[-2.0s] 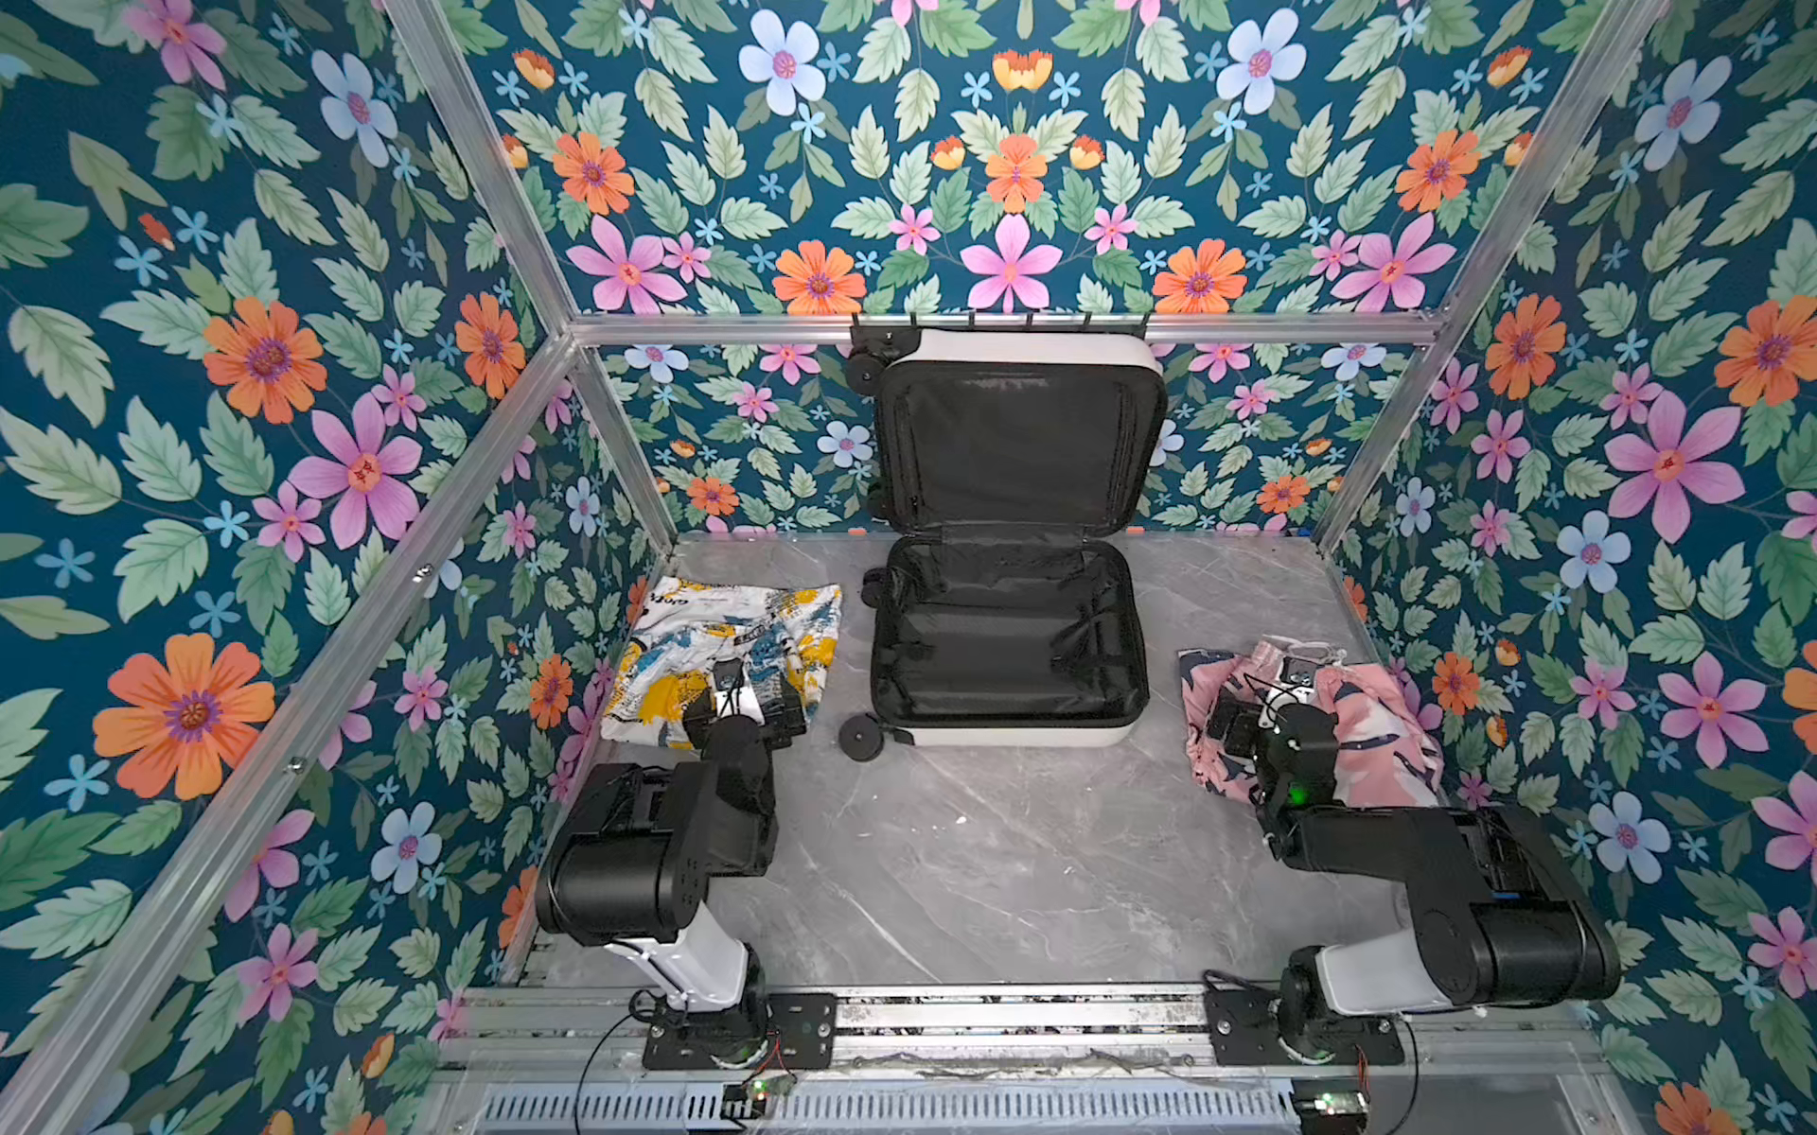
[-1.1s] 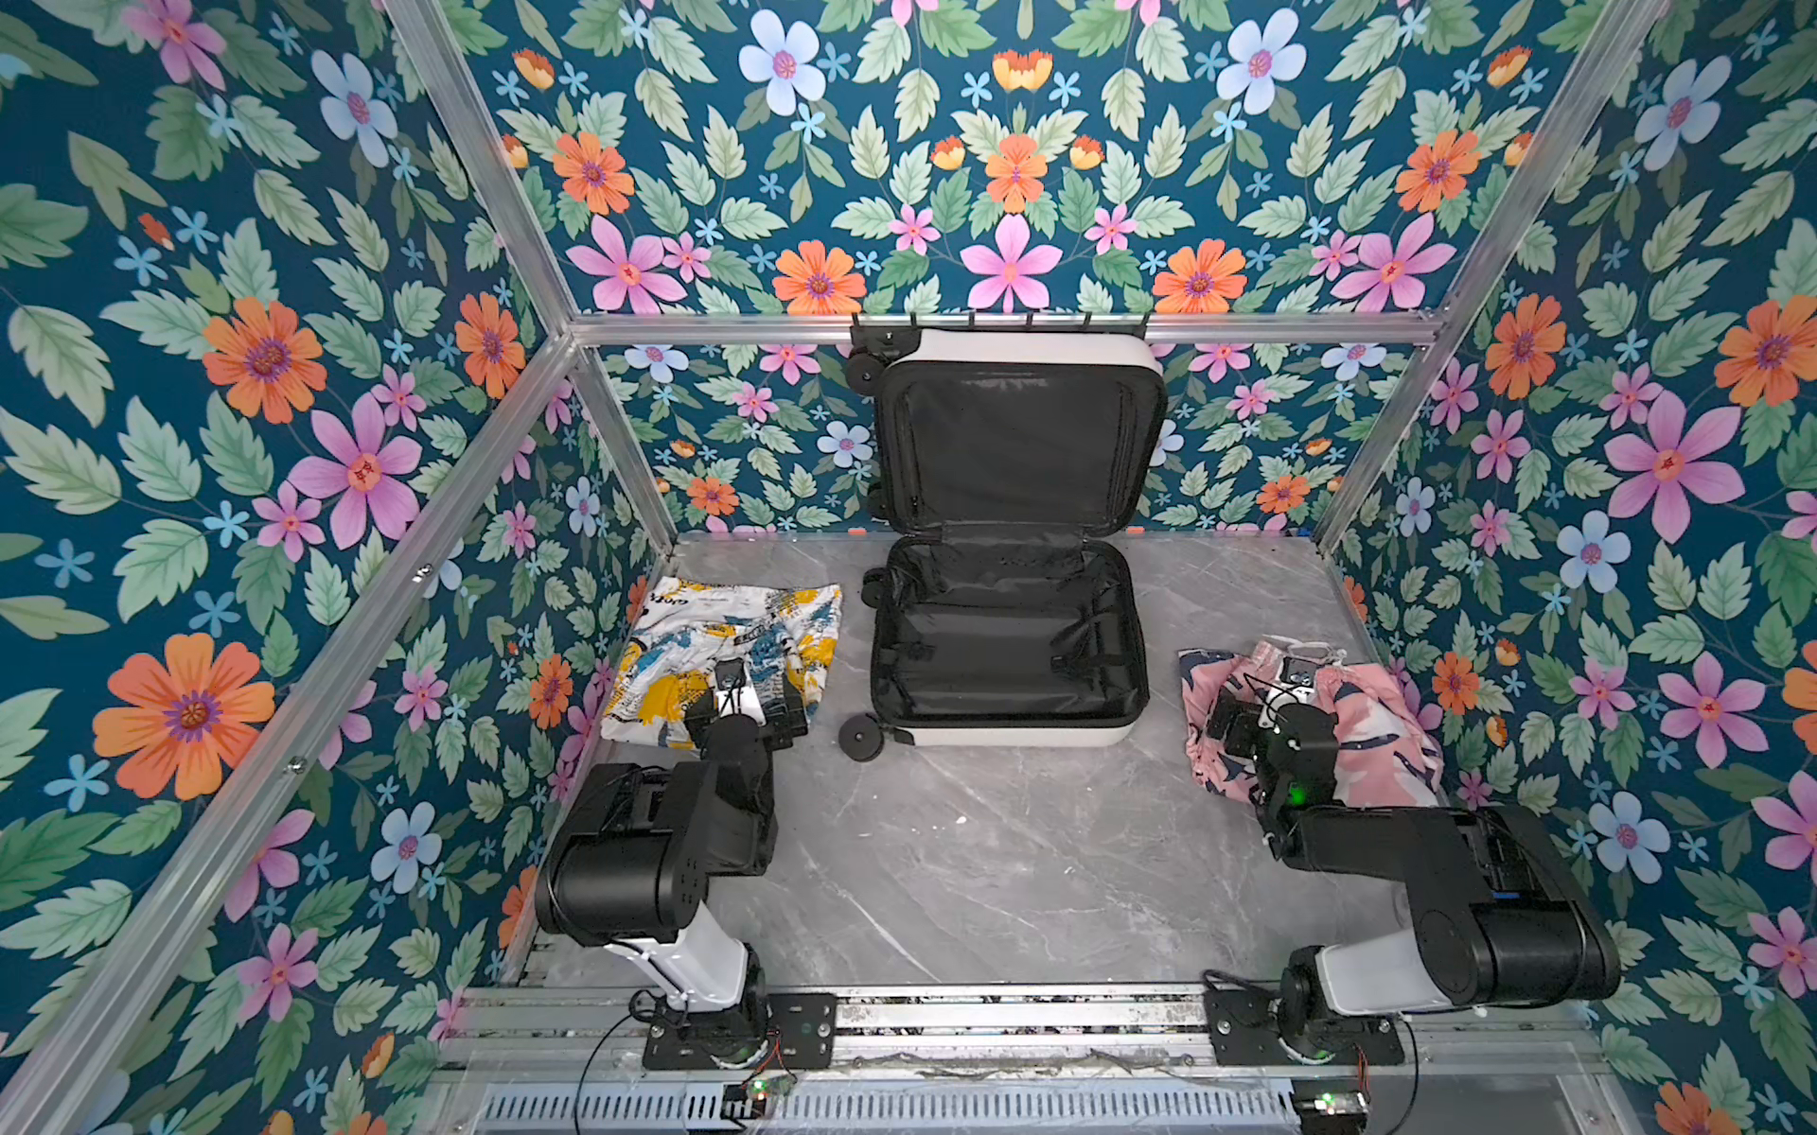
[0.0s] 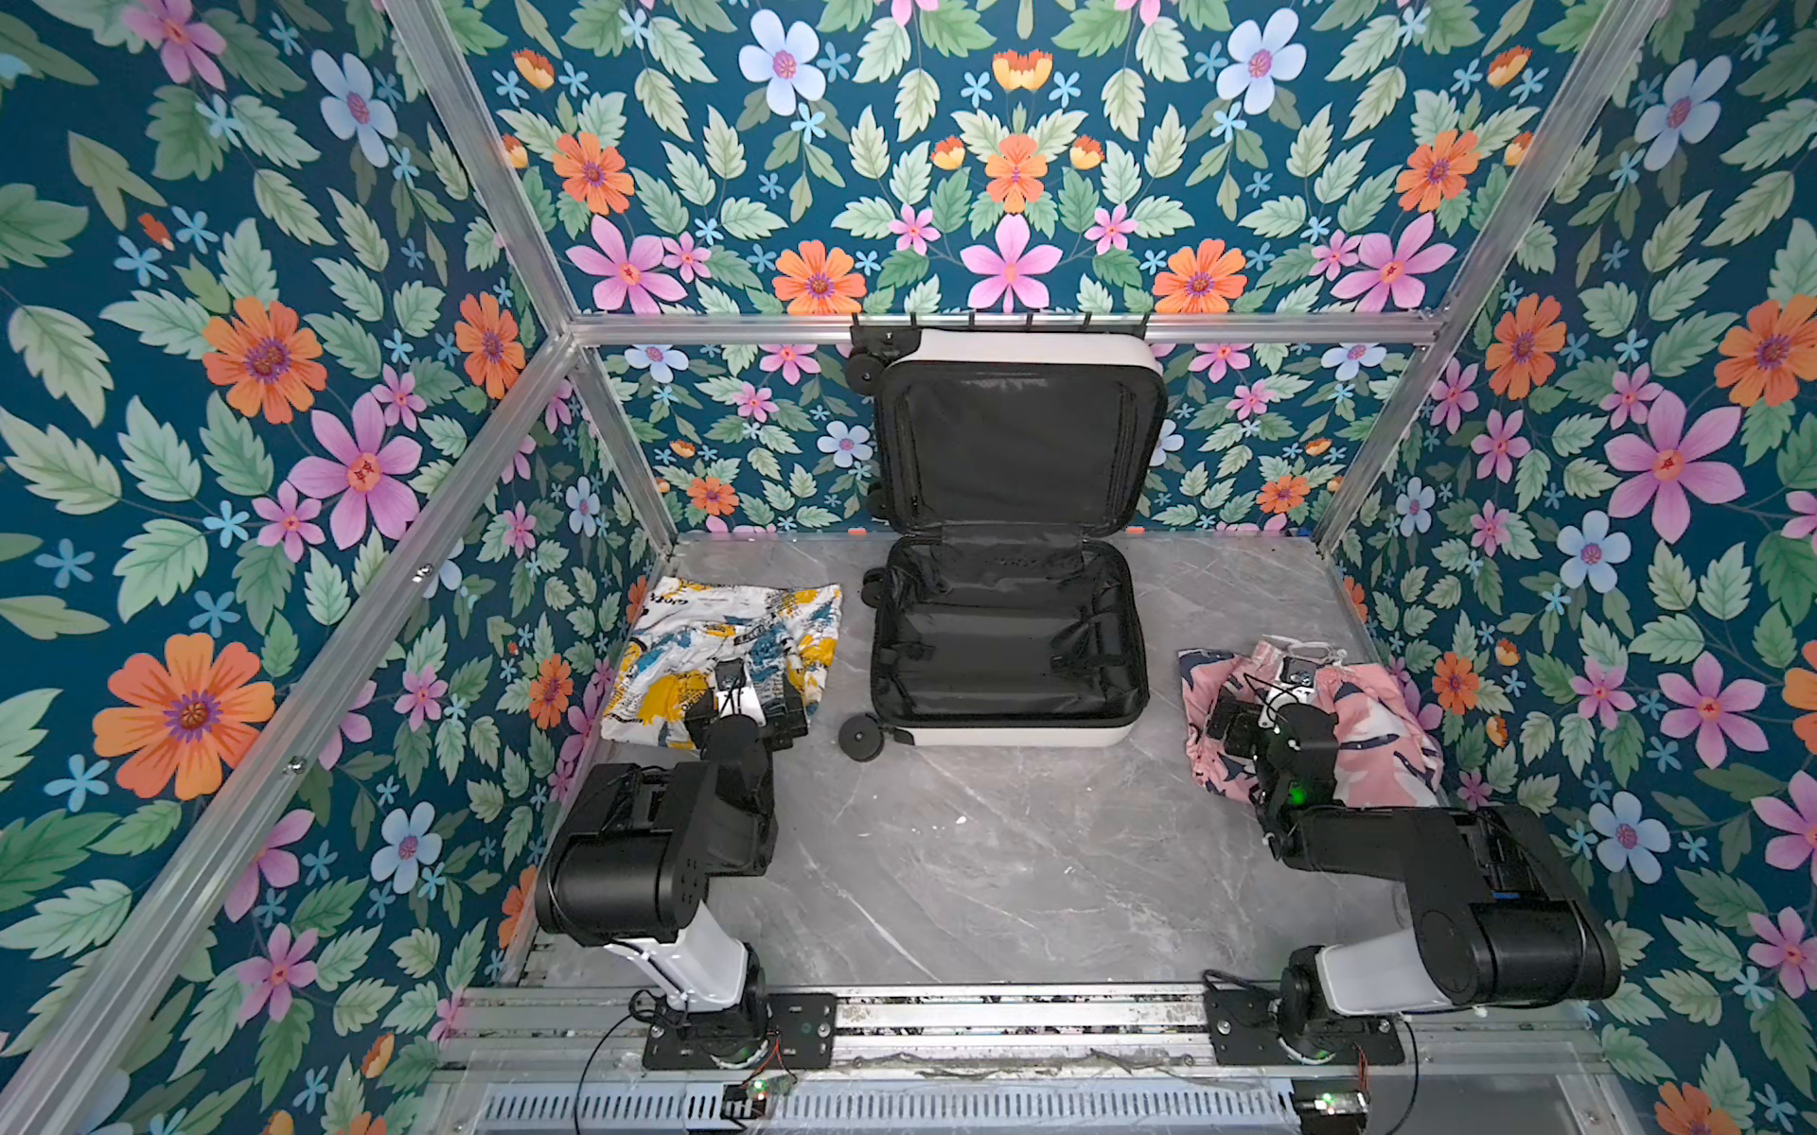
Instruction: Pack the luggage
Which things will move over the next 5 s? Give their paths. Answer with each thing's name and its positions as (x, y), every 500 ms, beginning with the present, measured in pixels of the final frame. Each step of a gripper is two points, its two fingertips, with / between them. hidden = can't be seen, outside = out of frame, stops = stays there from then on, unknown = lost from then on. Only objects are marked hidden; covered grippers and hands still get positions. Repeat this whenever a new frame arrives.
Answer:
pink patterned shorts: (1309, 729) (1309, 729) (1309, 729) (1309, 729) (1309, 729) (1309, 729) (1308, 731) (1305, 735) (1300, 737) (1292, 742) (1269, 759)
robot's left gripper: (709, 691)/(779, 678) (709, 691)/(779, 678) (709, 691)/(779, 678) (684, 669)/(757, 649) (629, 646)/(702, 601) (665, 691)/(733, 647) (748, 711)/(803, 677) (778, 757)/(822, 723) (780, 756)/(822, 720) (779, 746)/(821, 710) (779, 740)/(822, 706)
robot's right gripper: (1225, 691)/(1294, 705) (1225, 691)/(1294, 705) (1225, 691)/(1294, 705) (1267, 663)/(1342, 689) (1306, 669)/(1379, 713) (1233, 706)/(1278, 736) (1211, 739)/(1260, 772) (1187, 736)/(1239, 762) (1182, 753)/(1228, 774) (1196, 765)/(1200, 767) (1198, 749)/(1200, 750)

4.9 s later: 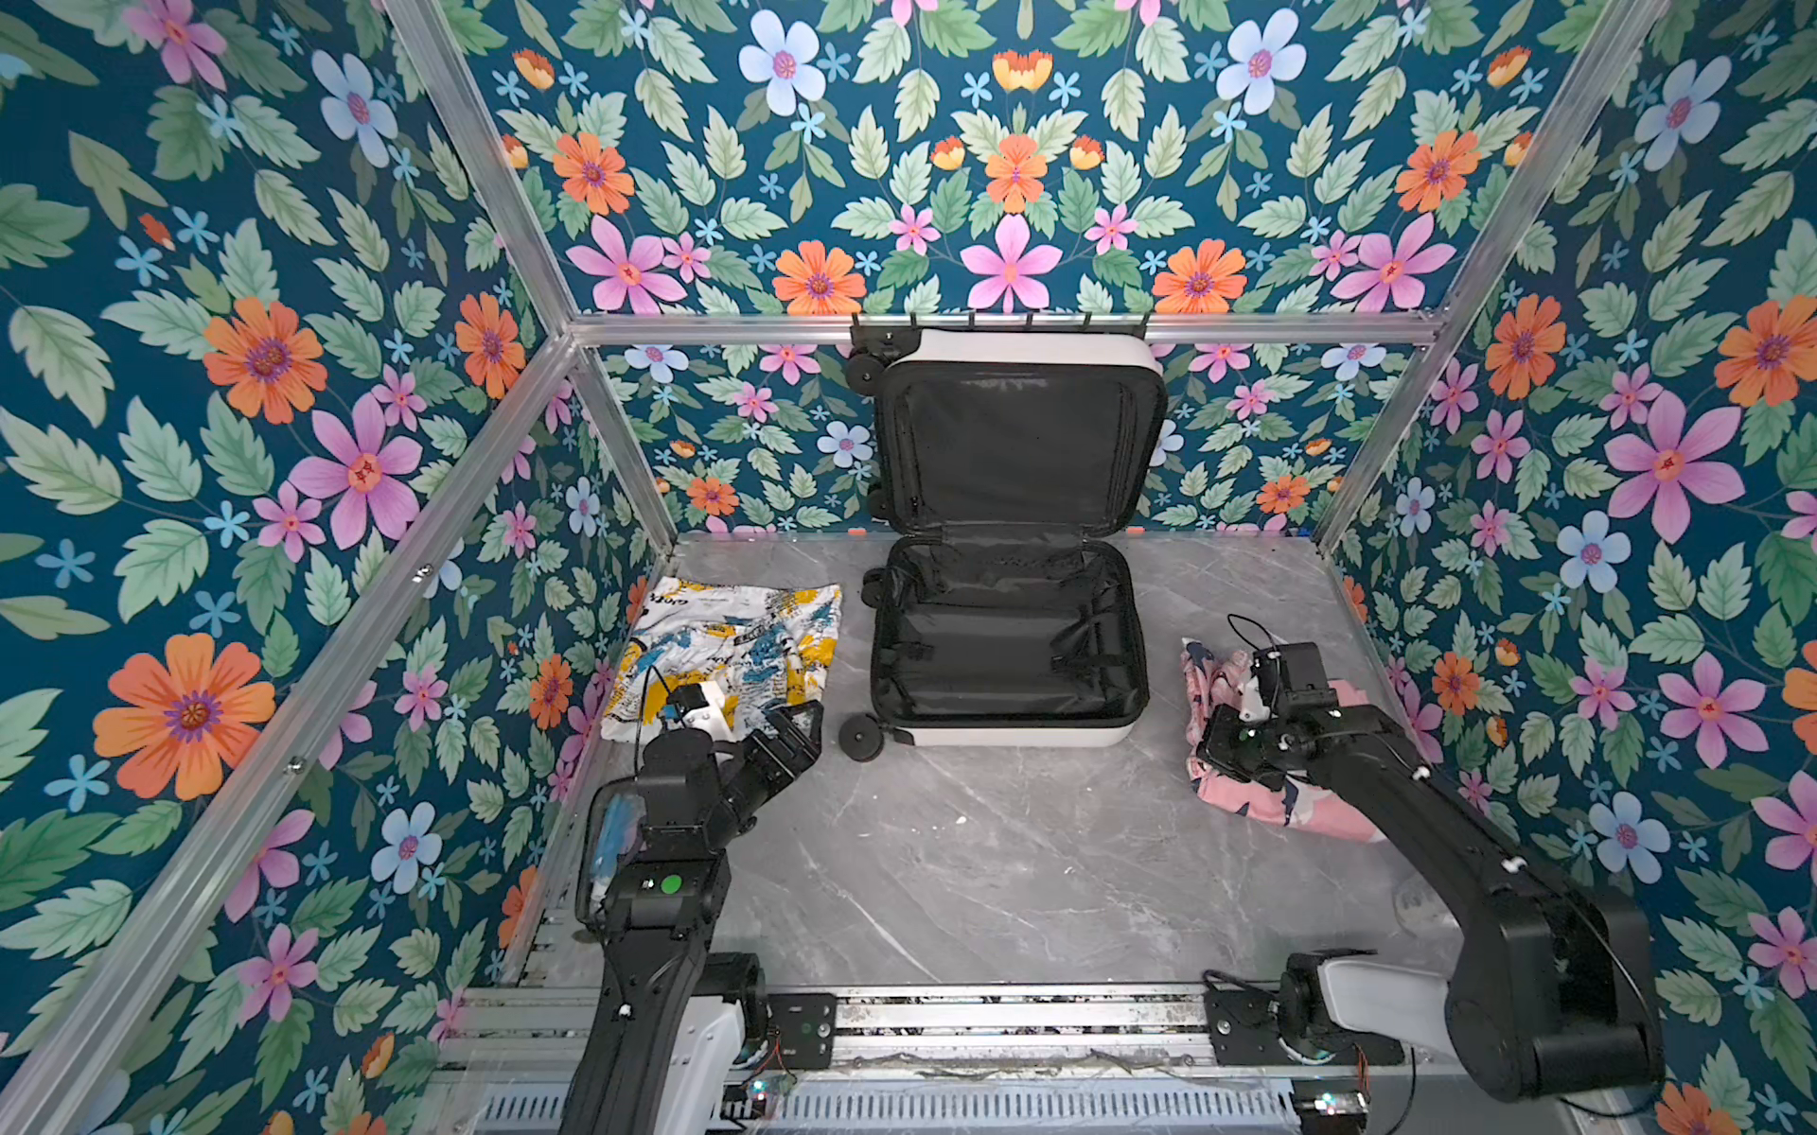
pink patterned shorts: (1286, 746) (1203, 809) (1119, 858) (1059, 873) (1031, 869) (1031, 865) (1031, 865) (1028, 865) (1022, 789) (1016, 714) (1005, 659)
robot's left gripper: (779, 740)/(821, 706) (782, 744)/(825, 709) (800, 782)/(844, 745) (822, 809)/(861, 772) (841, 836)/(882, 803) (883, 848)/(933, 829) (900, 846)/(947, 833) (932, 855)/(952, 851) (946, 801)/(948, 801) (953, 701)/(956, 701) (920, 592)/(922, 592)
robot's right gripper: (1200, 752)/(1202, 753) (1131, 776)/(1132, 776) (1017, 841)/(1019, 841) (941, 879)/(950, 875) (1001, 802)/(1044, 799) (1148, 848)/(1197, 878) (1110, 838)/(1149, 867) (1108, 852)/(1123, 862) (1102, 806)/(1103, 807) (1088, 705)/(1089, 706) (1073, 603)/(1074, 604)

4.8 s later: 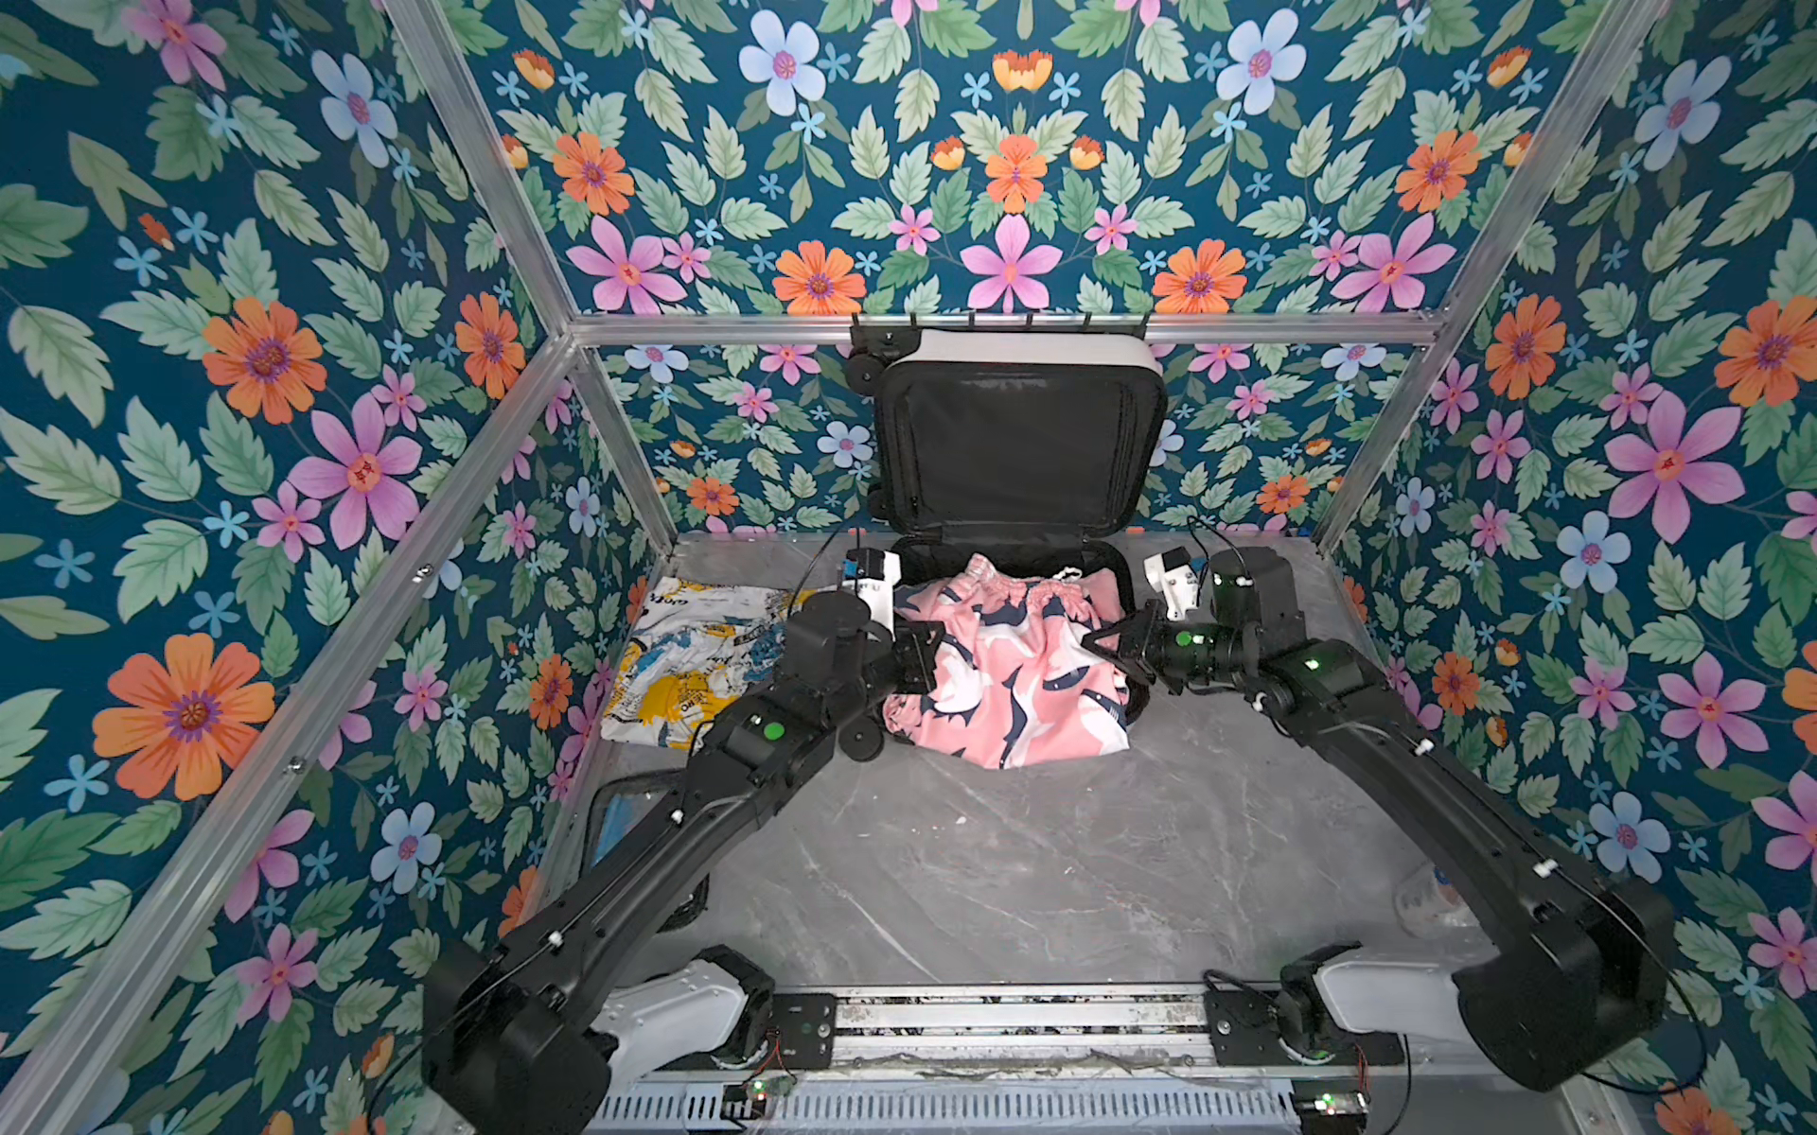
pink patterned shorts: (1008, 664) (1000, 652) (991, 640) stops
robot's left gripper: (939, 626)/(941, 625) (932, 572)/(934, 572) (936, 597)/(938, 596) (925, 601)/(926, 600) (904, 607)/(932, 598) (886, 589)/(913, 581) (797, 604)/(830, 591) (737, 714)/(755, 686) (756, 723)/(766, 691) (743, 745)/(749, 708) (755, 765)/(759, 731)
robot's right gripper: (1084, 637)/(1085, 638) (1051, 586)/(1052, 587) (1043, 598)/(1044, 599) (1047, 607)/(1048, 607) (1046, 596)/(1064, 612) (1067, 588)/(1091, 607) (1051, 615)/(1076, 625) (1002, 717)/(1039, 713) (998, 737)/(1036, 732) stops

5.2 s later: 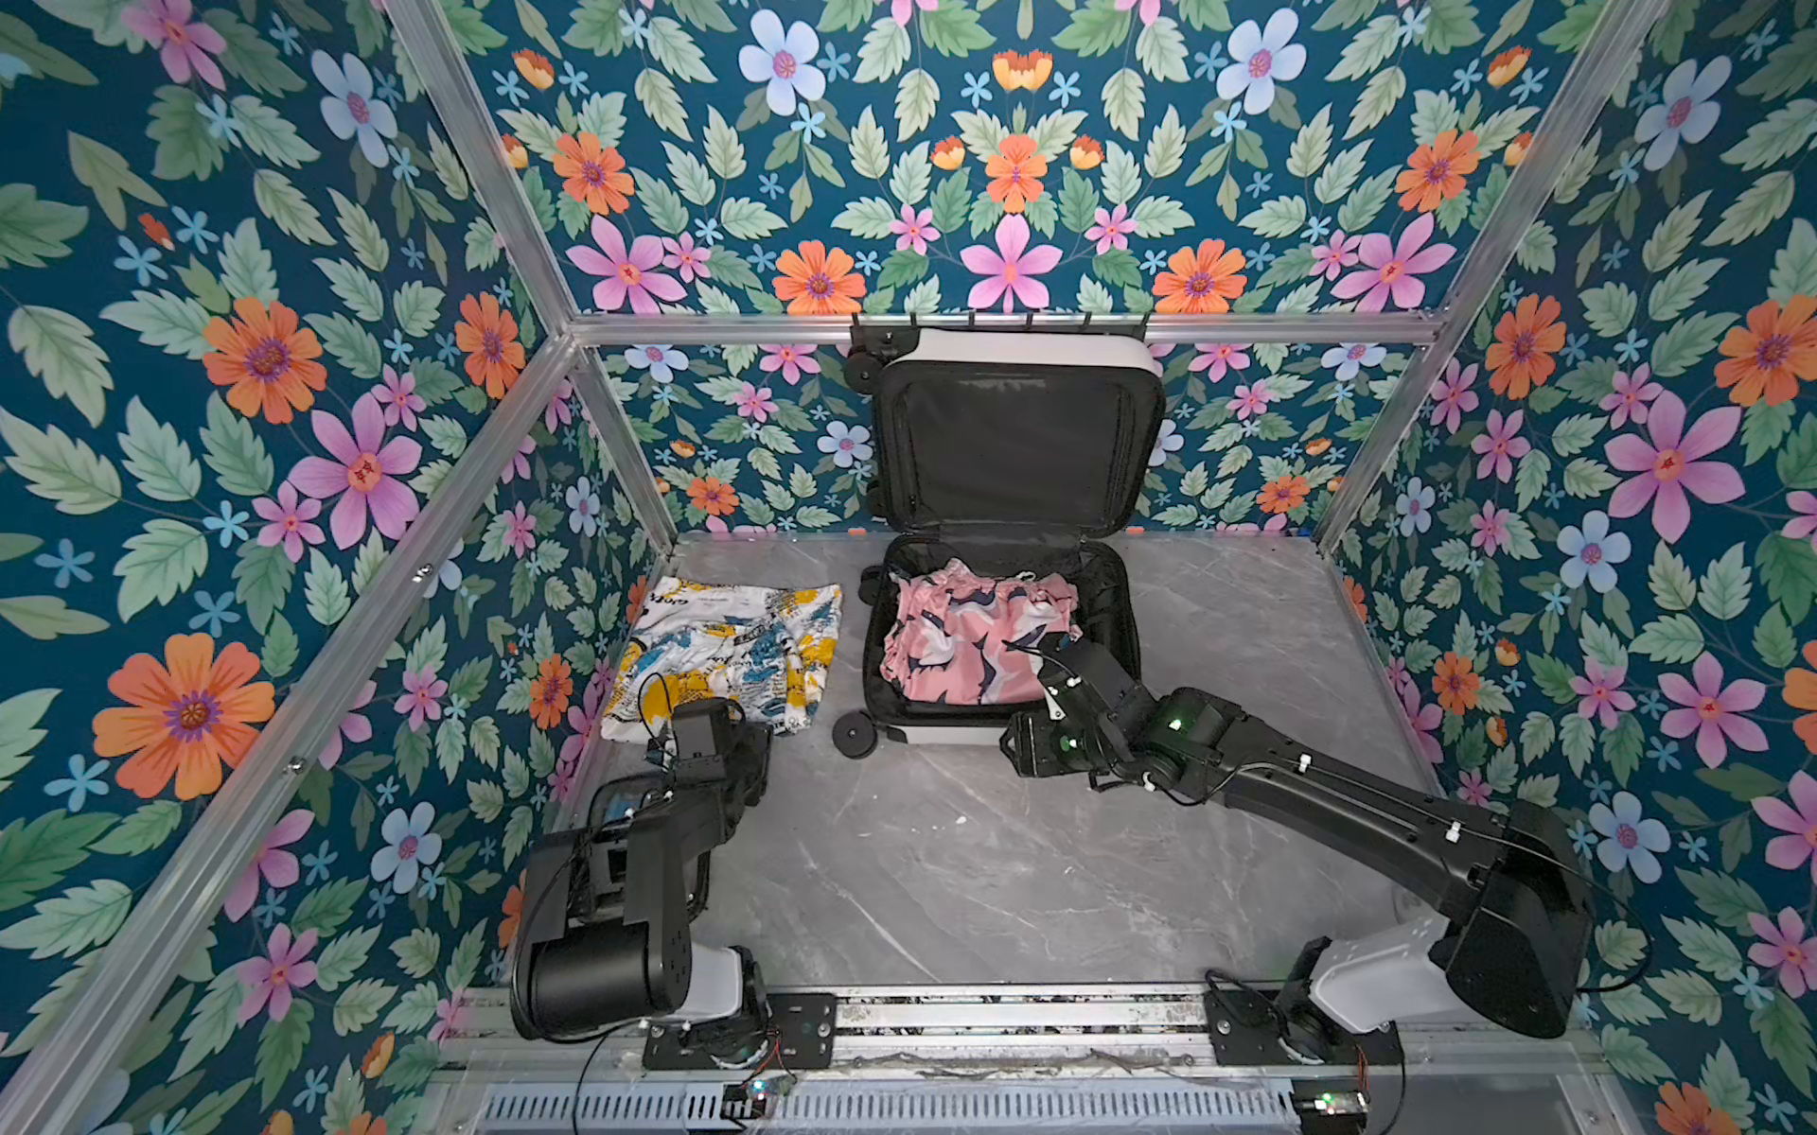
robot's left gripper: (757, 758)/(761, 725) (757, 717)/(758, 711) (744, 659)/(744, 658) (749, 685)/(749, 684) (762, 705)/(763, 704) (767, 710)/(768, 709) (765, 693)/(765, 692) (764, 688)/(764, 687) (765, 692)/(765, 691) (765, 696)/(766, 695) (750, 716)/(762, 688)
robot's right gripper: (1003, 744)/(1046, 739) (1010, 740)/(1053, 736) (960, 731)/(999, 731) (835, 700)/(871, 718) (801, 700)/(831, 730) (785, 682)/(811, 716) (791, 674)/(820, 704) (784, 676)/(827, 722) (767, 663)/(804, 714) (764, 664)/(775, 680) (769, 644)/(770, 646)

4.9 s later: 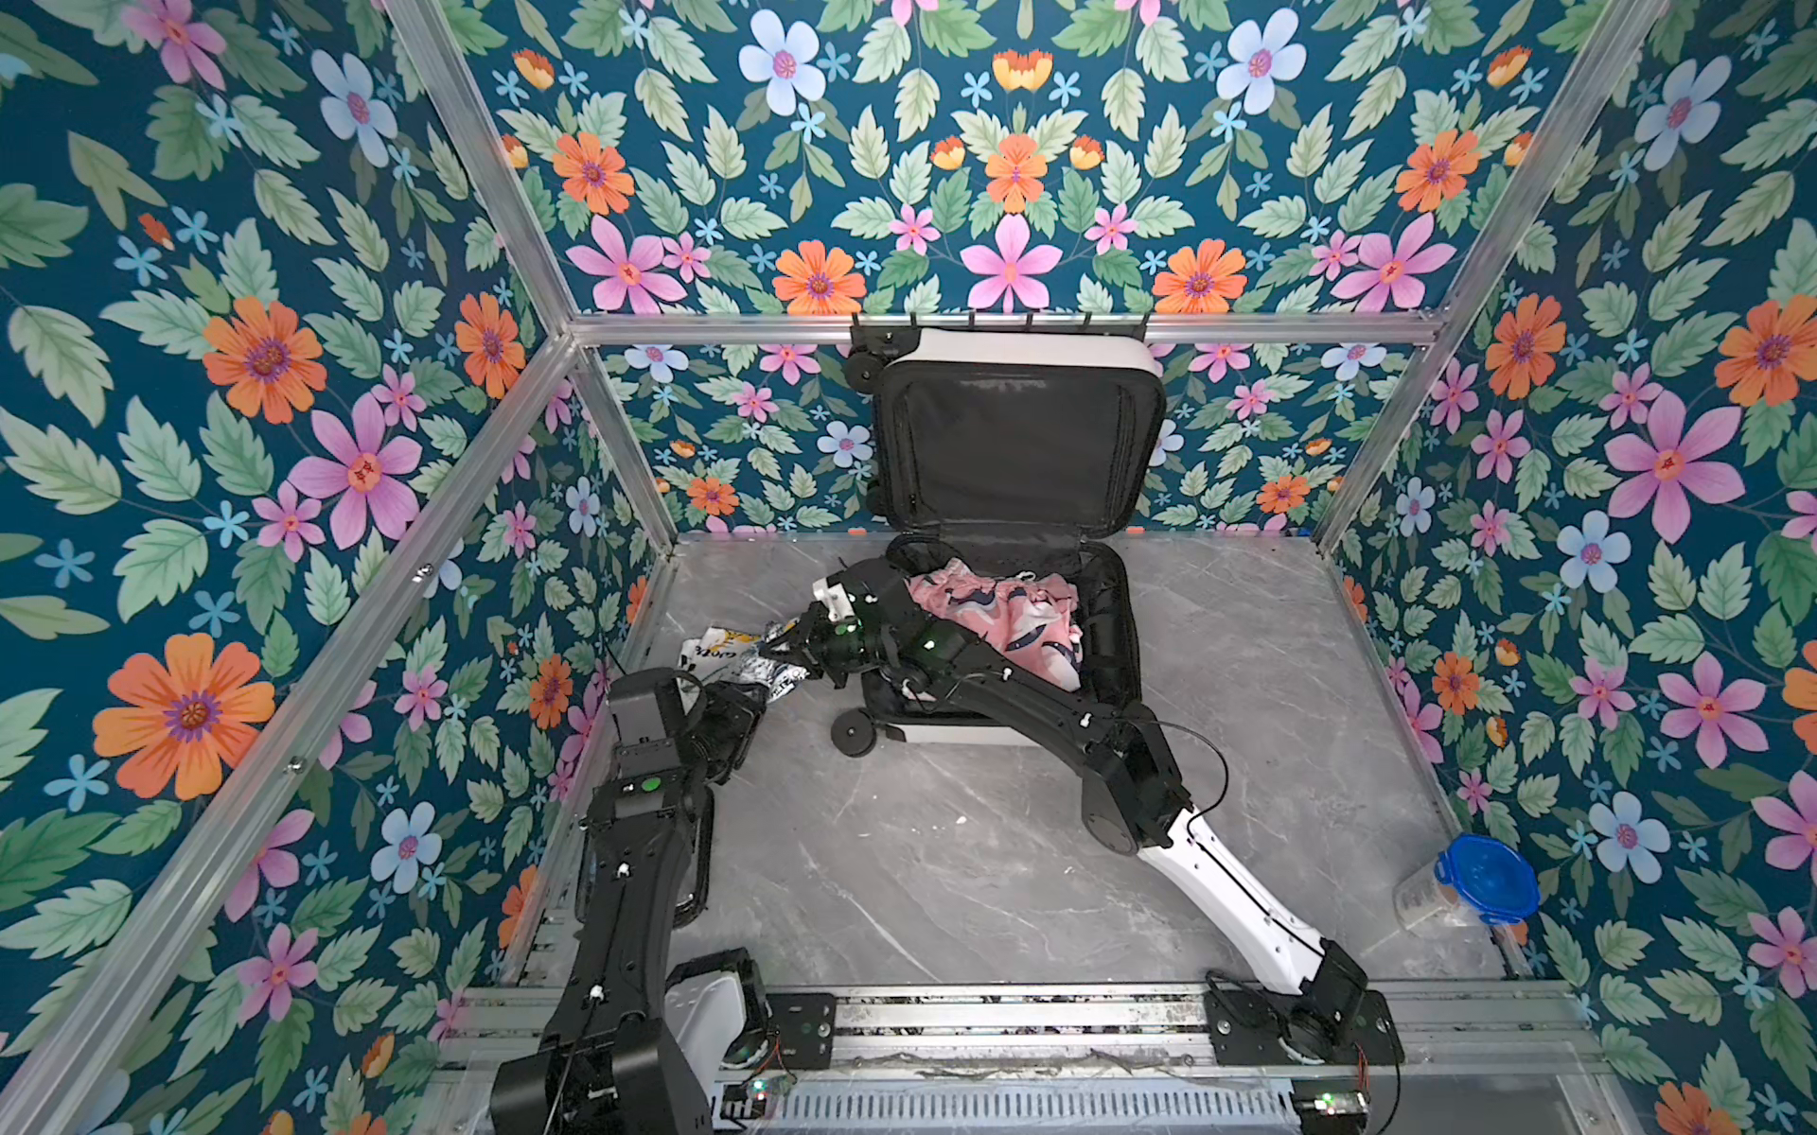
white, yellow and blue printed shirt: (741, 672) (755, 681) (758, 684) (758, 679) (762, 662) (795, 601) (879, 570) (962, 539) (972, 539) (982, 539) (987, 518)
robot's left gripper: (755, 715)/(767, 687) (722, 759)/(733, 723) (710, 778)/(713, 736) (729, 776)/(723, 735) (694, 700)/(694, 698) (719, 578)/(719, 577) (799, 506)/(799, 505) (890, 454)/(890, 453) (916, 448)/(916, 447) (923, 452)/(923, 451) (935, 425)/(935, 424)
robot's right gripper: (763, 646)/(765, 648) (784, 647)/(786, 648) (781, 642)/(783, 644) (766, 635)/(768, 637) (774, 618)/(775, 620) (805, 557)/(806, 558) (912, 515)/(913, 517) (1004, 487)/(1005, 489) (1020, 481)/(1021, 482) (1024, 502)/(1025, 503) (1032, 474)/(1033, 475)

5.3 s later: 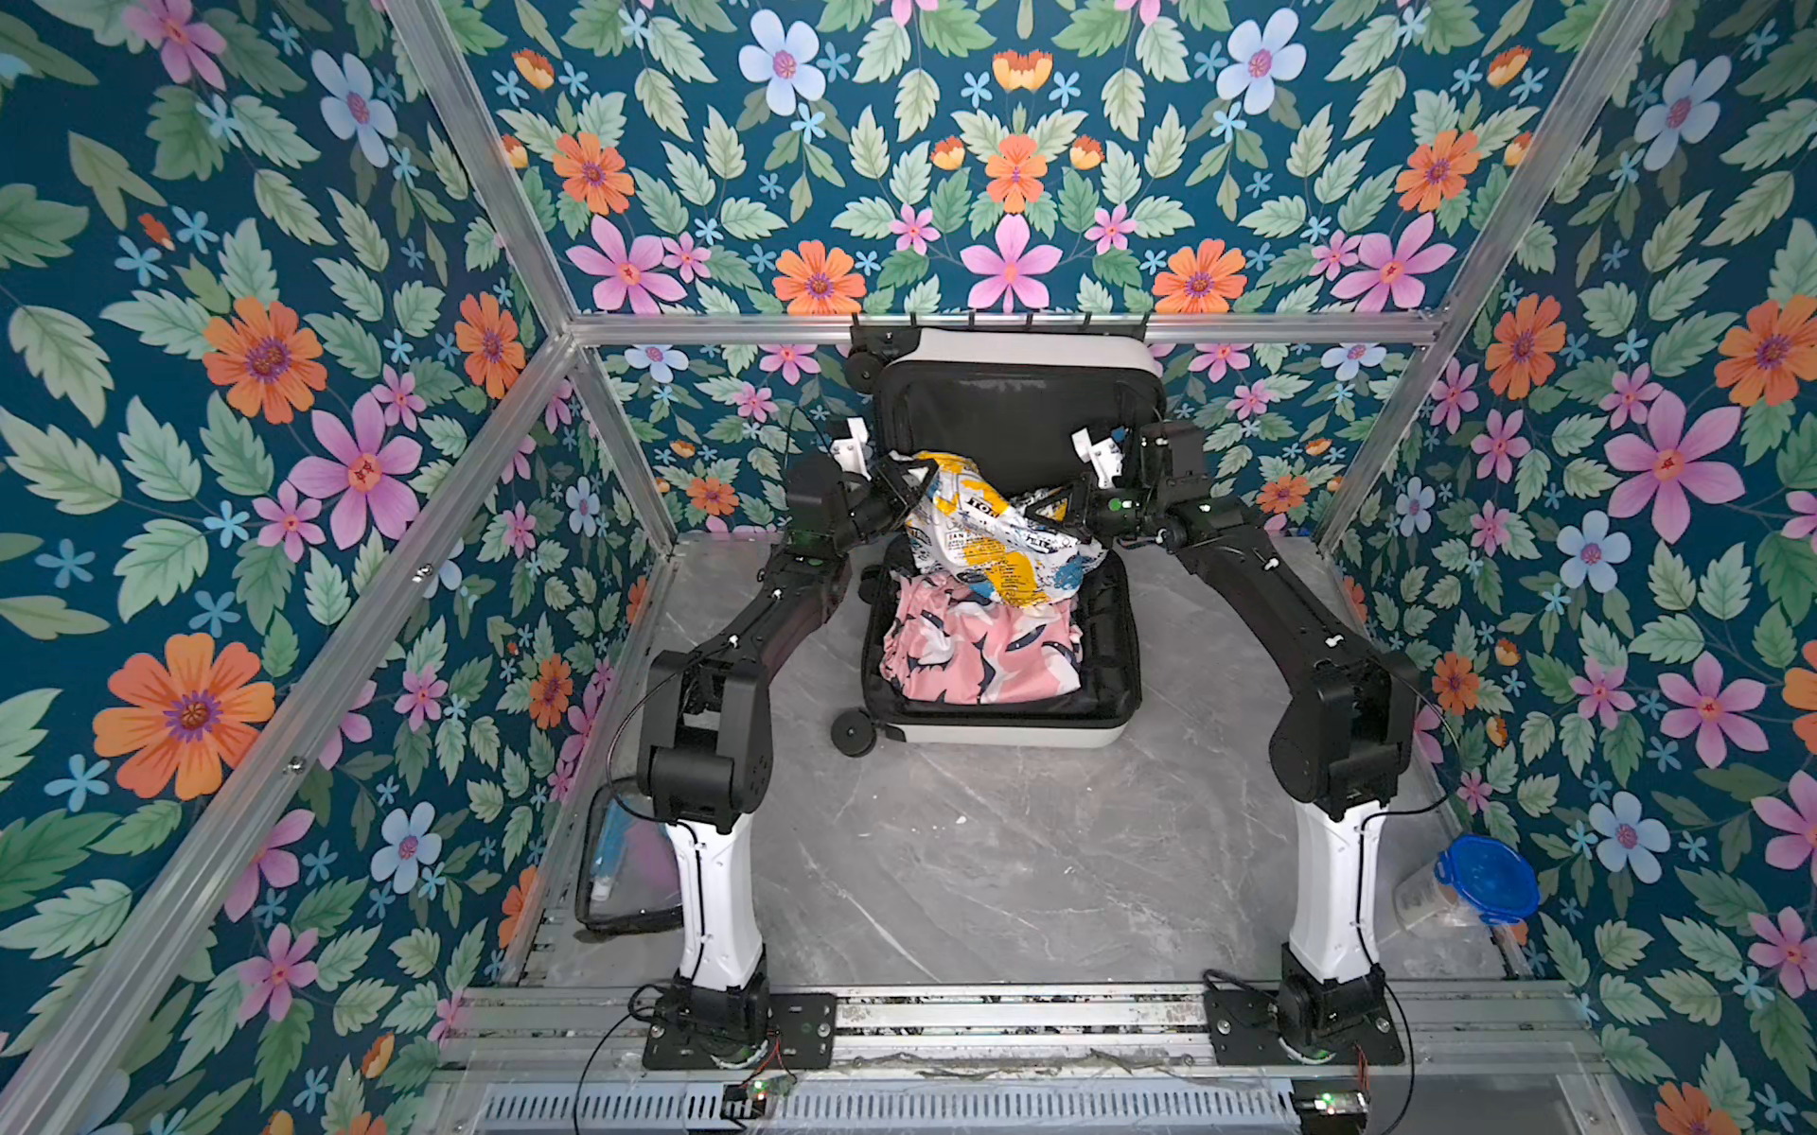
white, yellow and blue printed shirt: (991, 536) (988, 573) (993, 606) (993, 628) (998, 632) (993, 643) (991, 649) (994, 644) stops
robot's left gripper: (934, 462)/(935, 461) (922, 535)/(923, 534) (935, 641)/(936, 640) (930, 679)/(941, 668) (898, 668)/(923, 651) (930, 630)/(952, 621) (965, 612)/(977, 607) (947, 599)/(956, 594) (941, 567)/(962, 556) (832, 636)/(859, 622) (635, 802)/(663, 758)
robot's right gripper: (1029, 510)/(1030, 511) (1036, 562)/(1038, 563) (1045, 624)/(1046, 625) (1049, 647)/(1059, 655) (1079, 627)/(1104, 642) (1049, 630)/(1071, 639) (1037, 631)/(1054, 637) (1044, 618)/(1059, 621) (1043, 600)/(1072, 606) (1008, 634)/(1038, 636) (887, 815)/(920, 804)

